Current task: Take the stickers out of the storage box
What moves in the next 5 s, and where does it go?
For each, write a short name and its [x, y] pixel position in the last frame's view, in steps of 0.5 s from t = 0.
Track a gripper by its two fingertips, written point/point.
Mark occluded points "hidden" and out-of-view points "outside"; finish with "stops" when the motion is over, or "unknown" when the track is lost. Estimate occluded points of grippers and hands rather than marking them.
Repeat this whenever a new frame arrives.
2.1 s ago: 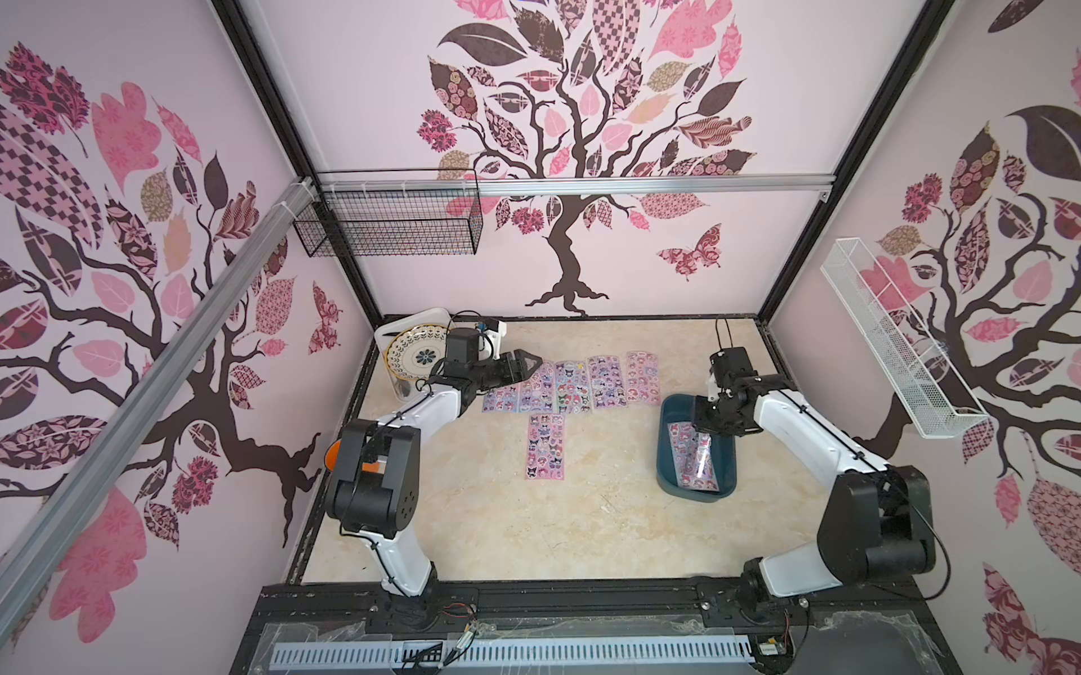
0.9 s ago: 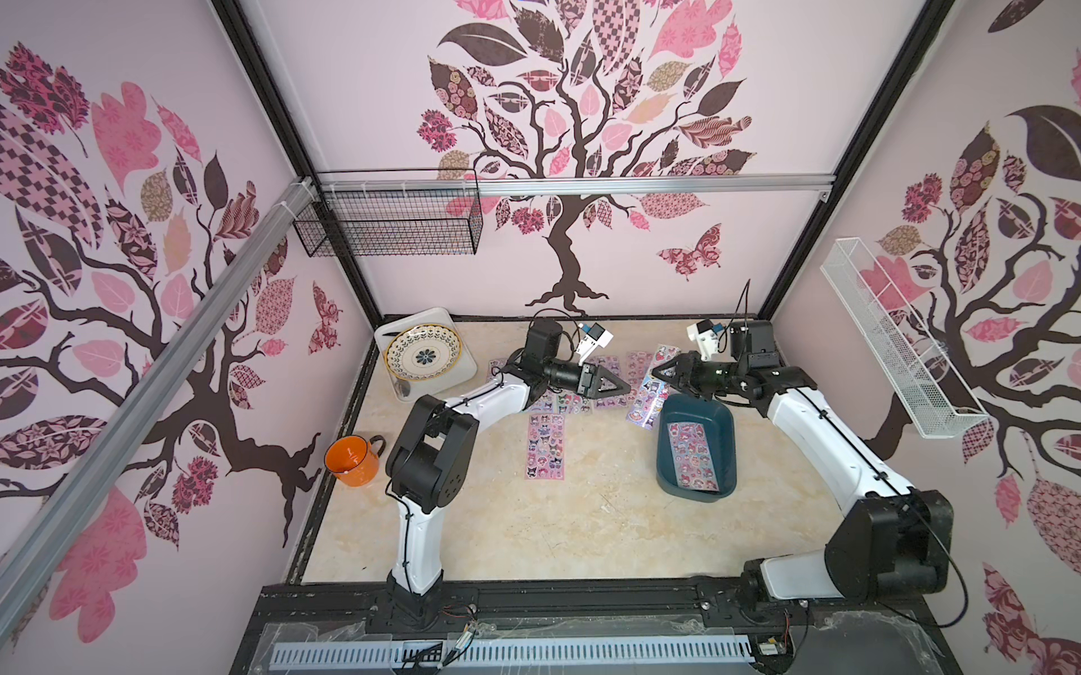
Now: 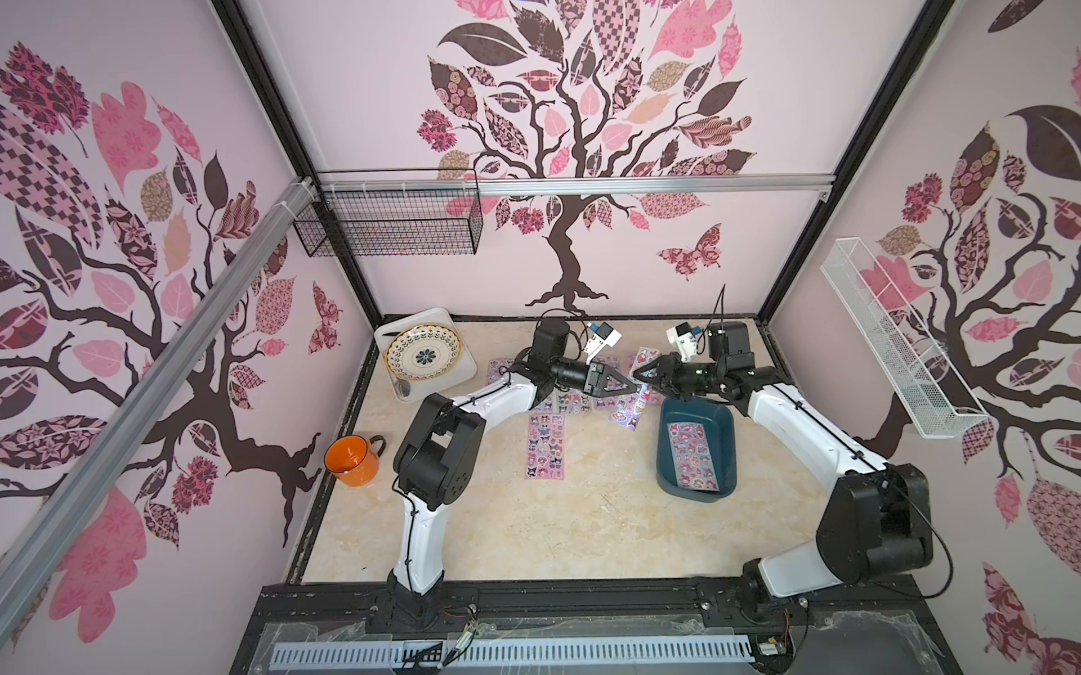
lilac holographic sticker sheet: [637, 388] [634, 383] [609, 368] [587, 348] [586, 341] [587, 341] [588, 342] [588, 353] [589, 364] [600, 398] [600, 425]
robot's left gripper: [633, 389]/[635, 389] [632, 387]/[633, 387] [607, 374]/[608, 373] [582, 346]/[582, 346] [584, 346]/[584, 346] [584, 345]/[584, 345] [582, 345]/[582, 345] [577, 354]/[577, 353] [580, 366]/[580, 366] [561, 368]/[564, 363] [558, 369]/[561, 364]
robot's right gripper: [633, 374]/[640, 380] [633, 373]/[640, 379] [632, 355]/[644, 368] [614, 340]/[621, 358] [592, 339]/[598, 357] [588, 336]/[593, 355] [587, 344]/[591, 360] [600, 347]/[603, 355] [602, 360]/[602, 361] [605, 387]/[605, 387] [607, 438]/[607, 439]

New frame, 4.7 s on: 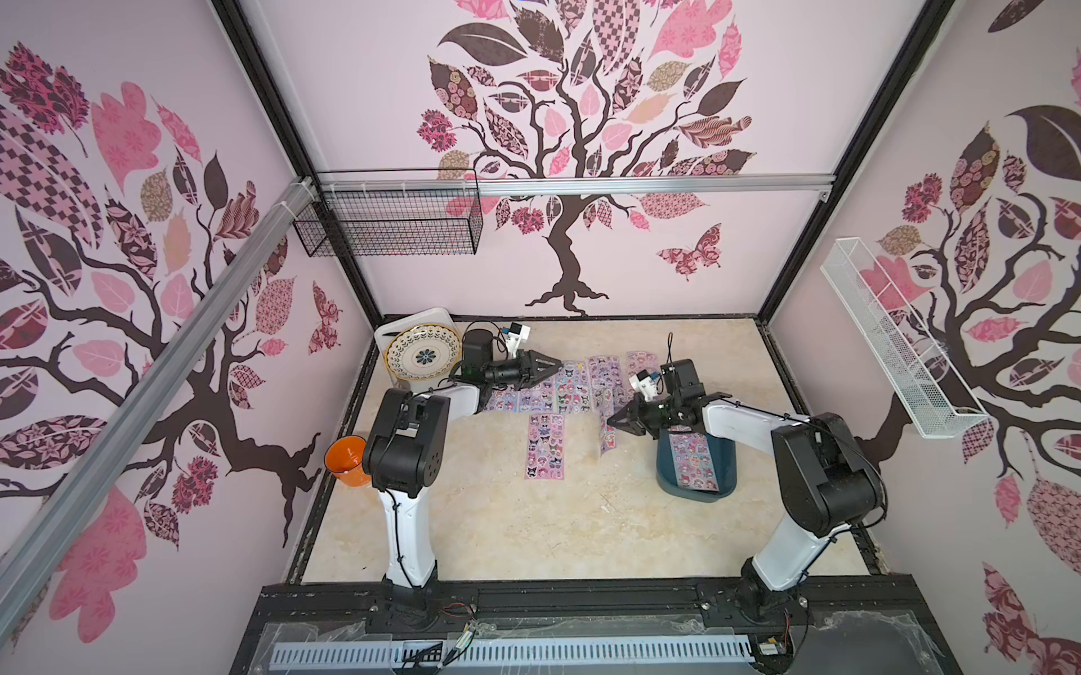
lilac holographic sticker sheet: [606, 418] [596, 429] [599, 438] [598, 445] stops
robot's right gripper: [607, 422]/[608, 423] [600, 431]/[601, 431] [608, 447]/[609, 448] [612, 451]/[613, 451] [603, 448]/[612, 452] [629, 424]/[650, 432] [686, 435]/[723, 448] [680, 440]/[719, 450] [675, 448]/[714, 452] [676, 444]/[702, 446] [693, 429]/[707, 431]

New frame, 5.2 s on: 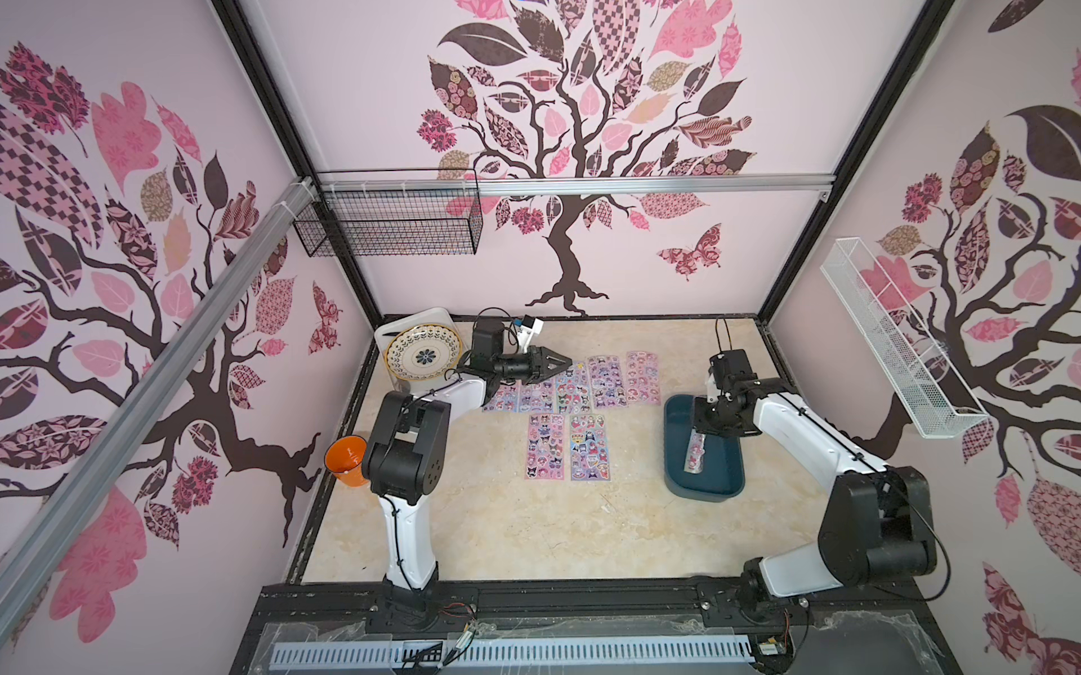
pink sticker sheet: [698, 439] [682, 390] [656, 374] [646, 371] [641, 368] [633, 367] [616, 354] stops
robot's left gripper: [567, 366]/[572, 362] [589, 369]/[593, 366] [613, 377]/[615, 375] [626, 380]/[628, 379] [629, 381]/[630, 381] [630, 381]/[630, 381] [611, 366]/[611, 366] [607, 354]/[607, 353] [606, 350]/[606, 350] [603, 354]/[603, 354] [601, 359]/[602, 359]
robot's right gripper: [695, 425]/[704, 427] [685, 381]/[691, 383] [650, 367]/[655, 369] [643, 361]/[648, 365] [638, 358]/[642, 362] [634, 359]/[641, 364] [630, 356]/[646, 368] [621, 342]/[631, 357] [618, 335]/[622, 348] stops

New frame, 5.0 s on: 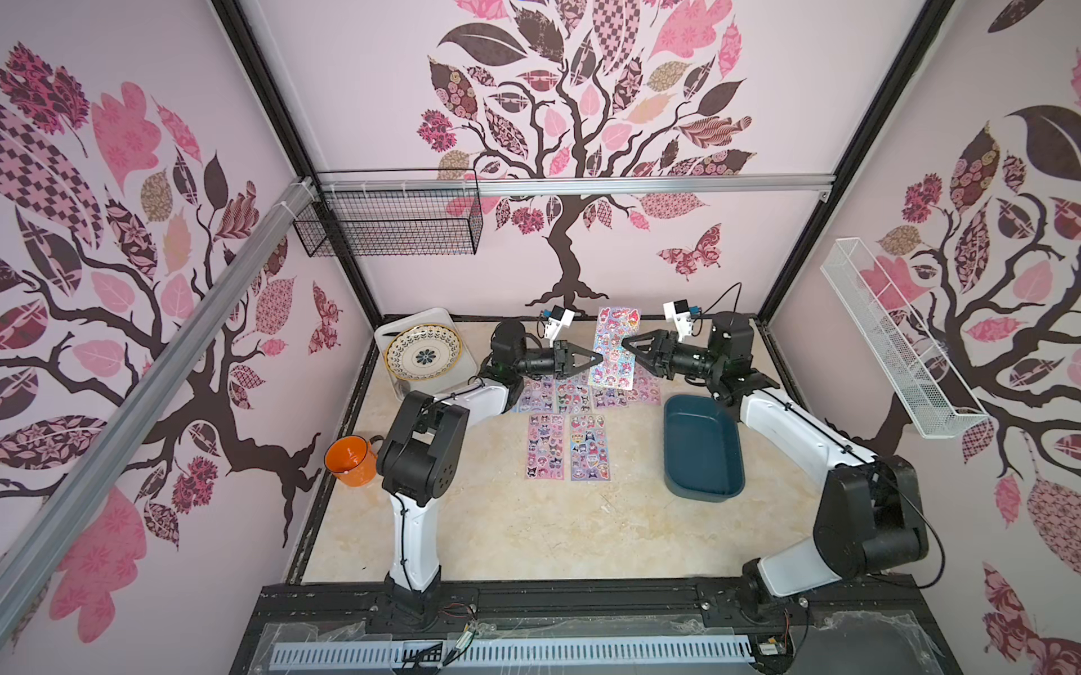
pink sticker sheet: [613, 348] [614, 356] [615, 378] [635, 408] [641, 434] [650, 435] [636, 442] stops
teal storage box: [703, 447] [703, 447] [703, 447] [703, 447] [714, 452] [725, 457] stops
robot's left gripper: [601, 359]/[602, 359] [601, 361]/[601, 361] [580, 361]/[585, 357] [573, 364]/[578, 361] [573, 364]/[578, 361] [573, 364]/[578, 361] [573, 364]/[578, 361] [573, 365]/[578, 361] [552, 365]/[558, 361] [465, 368]/[480, 360] [396, 404]/[429, 383]
robot's right gripper: [622, 342]/[625, 350] [625, 351]/[626, 351] [622, 377]/[622, 377] [637, 407]/[637, 408] [658, 433]/[659, 433] [660, 436]/[661, 436] [648, 440]/[650, 441] [649, 439]/[657, 444] [653, 419]/[663, 424] [683, 375]/[713, 381] [713, 395]/[754, 406]

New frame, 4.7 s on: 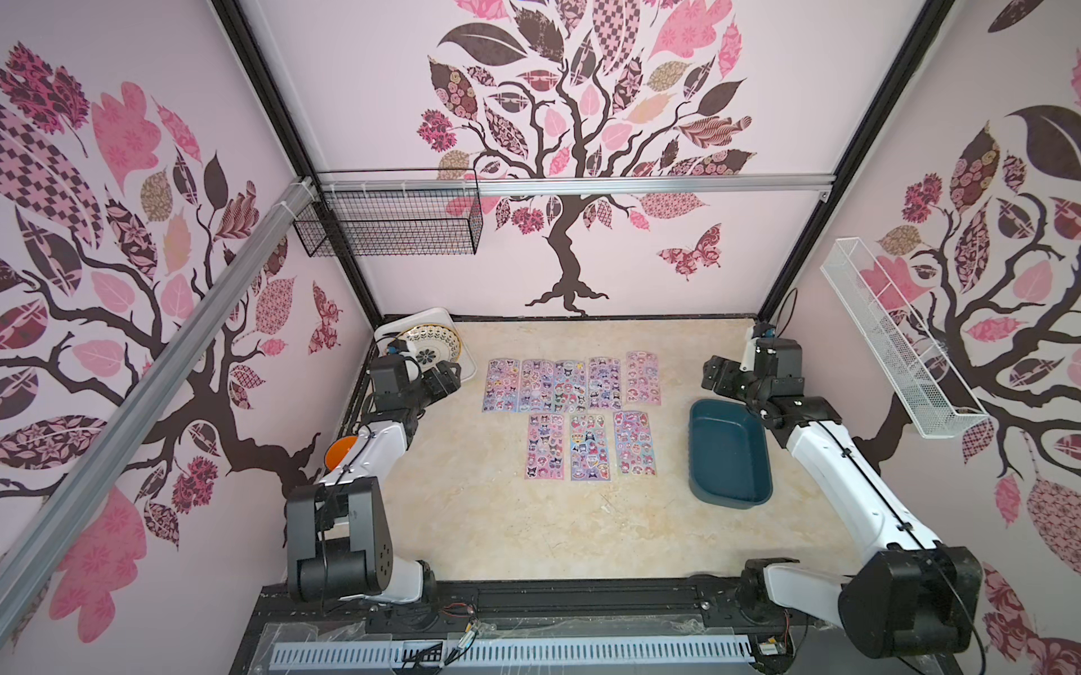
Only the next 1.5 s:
robot's left gripper: [434, 380]/[460, 366] [391, 418]/[426, 398] [406, 412]/[442, 402] [422, 408]/[459, 405]
robot's right gripper: [704, 366]/[743, 376] [712, 398]/[752, 409] [697, 397]/[737, 403] [692, 399]/[731, 403]

